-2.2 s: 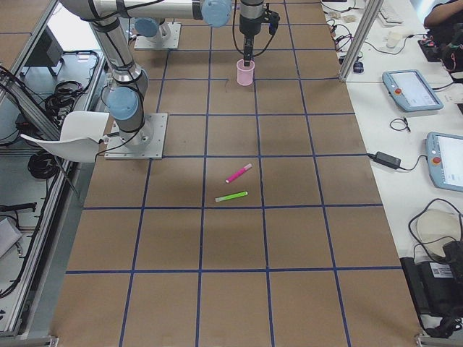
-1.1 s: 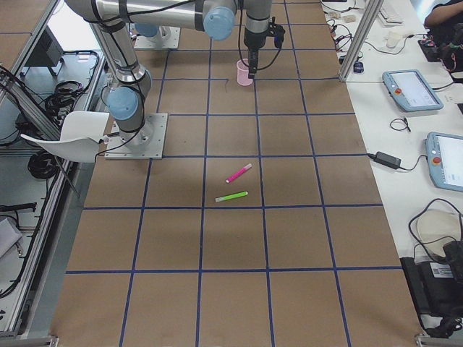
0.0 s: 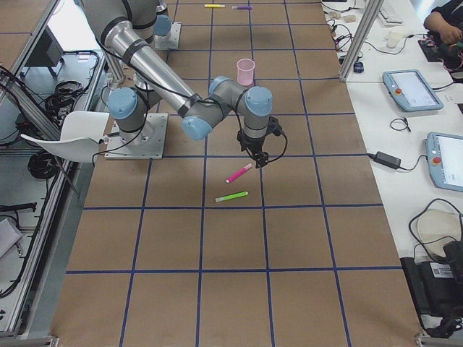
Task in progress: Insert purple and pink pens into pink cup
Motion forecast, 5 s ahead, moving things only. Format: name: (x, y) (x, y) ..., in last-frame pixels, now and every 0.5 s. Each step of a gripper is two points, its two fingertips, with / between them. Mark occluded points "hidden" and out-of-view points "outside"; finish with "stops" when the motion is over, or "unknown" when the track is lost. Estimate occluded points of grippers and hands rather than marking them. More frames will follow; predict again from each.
pink pen: (239, 173) (239, 173) (239, 173) (239, 174) (239, 176) (245, 161) (256, 133) (266, 104) (264, 82) (252, 65) (246, 61)
robot's left gripper: outside outside outside/(242, 0) outside/(245, 6) (248, 4)/(246, 11) (246, 6)/(246, 11) (246, 8)/(246, 10) (247, 7)/(247, 8) stops
robot's right gripper: (244, 151)/(257, 167) (230, 162)/(243, 178) (228, 167)/(240, 182) (228, 170)/(238, 183) (229, 178)/(234, 184) (229, 182)/(231, 184) (249, 159)/(251, 162) (264, 110)/(267, 112) (260, 79)/(264, 80) (251, 63)/(254, 63) (241, 61)/(244, 61)

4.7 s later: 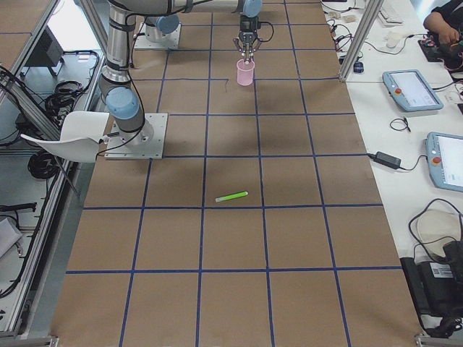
pink pen: (247, 59) (245, 63) (244, 68) (244, 70) stops
robot's left gripper: (247, 4)/(247, 5) (248, 4)/(248, 5) (250, 3)/(250, 5) (252, 0)/(252, 2) outside (262, 2)/(261, 3) (265, 6)/(265, 7) (264, 20)/(264, 22) (266, 23)/(266, 25) (262, 36)/(262, 37) (260, 41)/(261, 43)
robot's right gripper: (246, 62)/(249, 62) (240, 63)/(243, 63) (239, 65)/(242, 65) (236, 63)/(248, 63) (245, 55)/(264, 56) (256, 58)/(271, 67) (252, 54)/(258, 68) (252, 59)/(256, 73) (252, 57)/(255, 71) (253, 53)/(254, 68) (253, 52)/(253, 67)

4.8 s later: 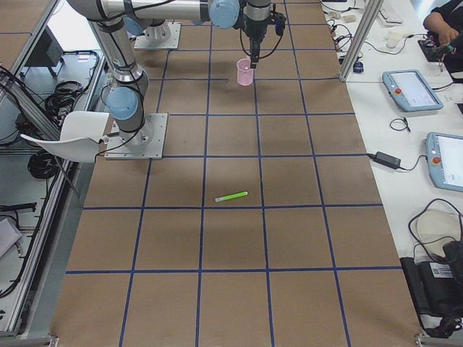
purple pen: hidden hidden hidden (259, 50) (257, 53) (253, 60) (248, 67) (245, 72) stops
robot's left gripper: (261, 40)/(261, 41) (261, 44)/(262, 45) (262, 46)/(263, 48) (262, 48)/(263, 50) (262, 50)/(262, 52) (260, 52)/(261, 53) (259, 49)/(260, 55) (258, 46)/(260, 54) (260, 46)/(263, 56) (264, 29)/(267, 40) (260, 9)/(264, 17)

